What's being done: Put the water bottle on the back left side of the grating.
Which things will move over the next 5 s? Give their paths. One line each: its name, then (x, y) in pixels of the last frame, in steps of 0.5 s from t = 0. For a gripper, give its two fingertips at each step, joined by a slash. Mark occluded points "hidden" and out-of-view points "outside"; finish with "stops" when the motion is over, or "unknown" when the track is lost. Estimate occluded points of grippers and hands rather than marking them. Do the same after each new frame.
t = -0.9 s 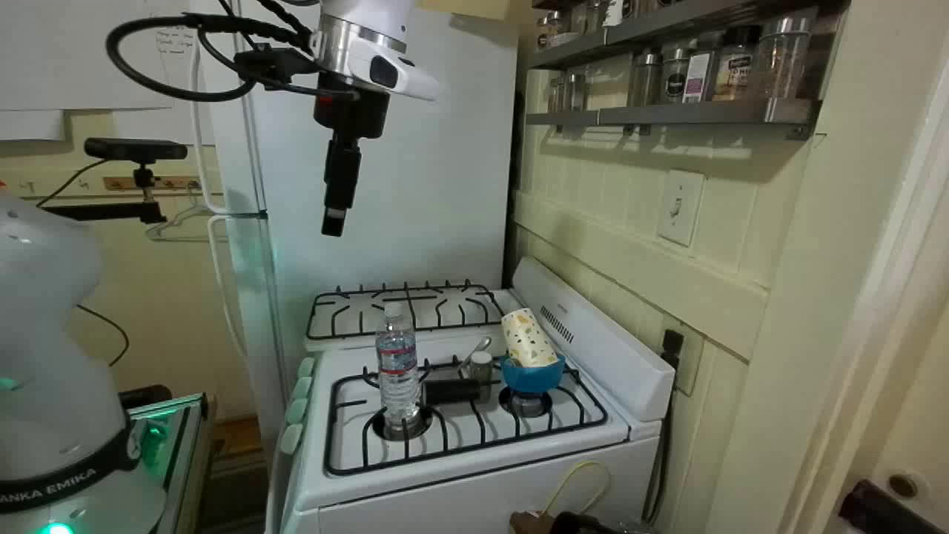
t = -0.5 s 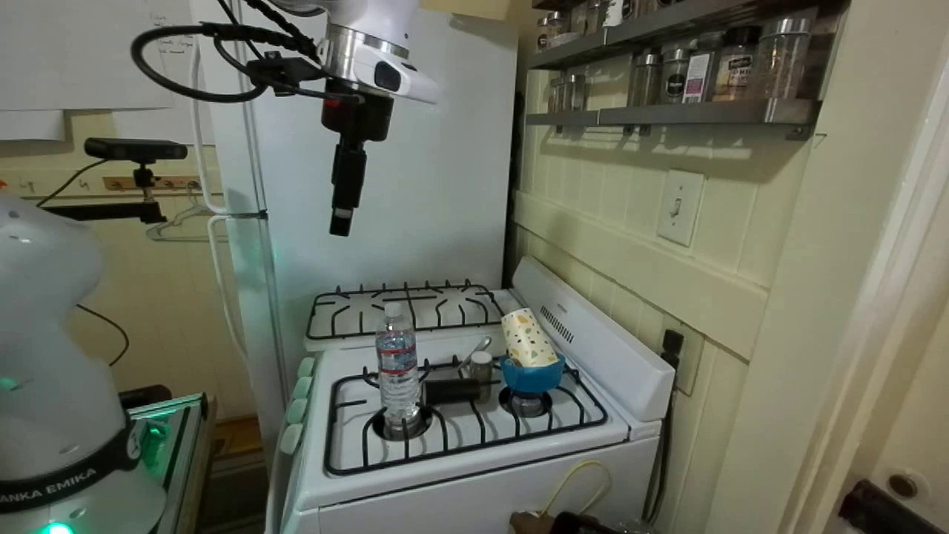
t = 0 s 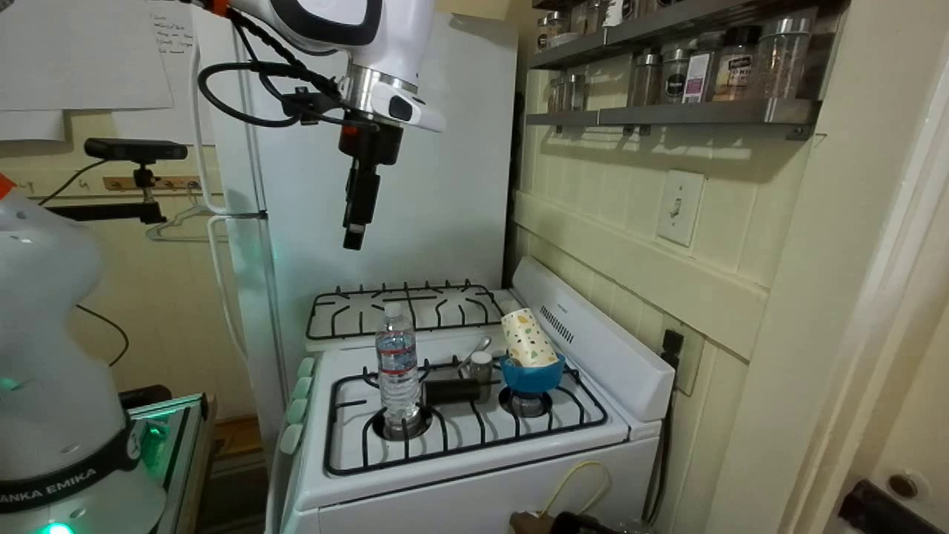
clear plastic water bottle: (397, 372) (397, 372) (397, 372) (397, 372) (397, 372) (399, 370) (397, 349) (403, 276) (409, 244) (428, 244) (441, 248)
gripper: (352, 249)/(350, 231) (374, 259)/(375, 240) (379, 291)/(381, 271) (380, 314)/(384, 294) (387, 324)/(390, 307) (390, 322)/(391, 314) (389, 311)/(390, 303) (392, 228)/(389, 223) (408, 204)/(402, 198) (424, 206)/(417, 200) (449, 210)/(442, 206)

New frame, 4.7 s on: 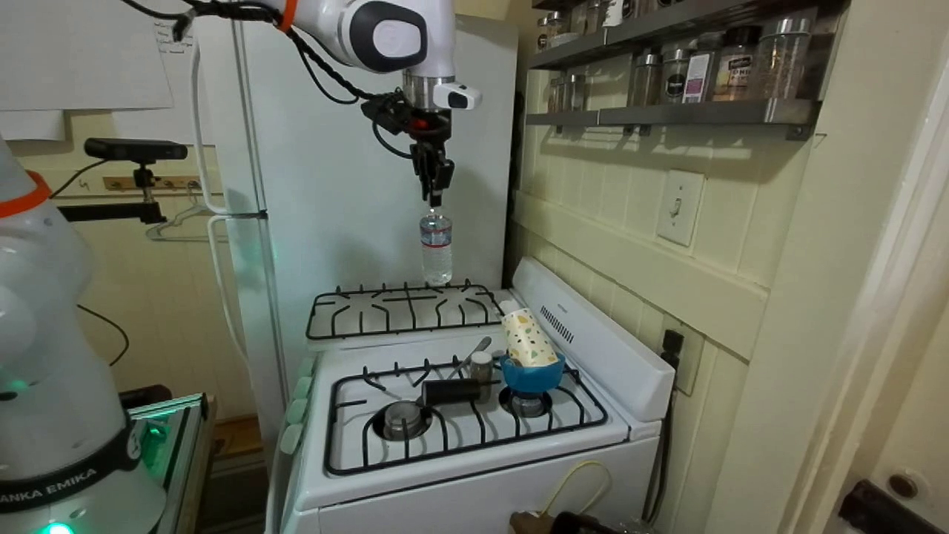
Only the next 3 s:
clear plastic water bottle: (436, 245) (443, 250) (450, 255) (457, 260) (456, 263) stops
gripper: (436, 207)/(429, 202) (453, 210)/(445, 206) (454, 221)/(446, 217) (460, 225)/(452, 222) (457, 231)/(448, 229) stops

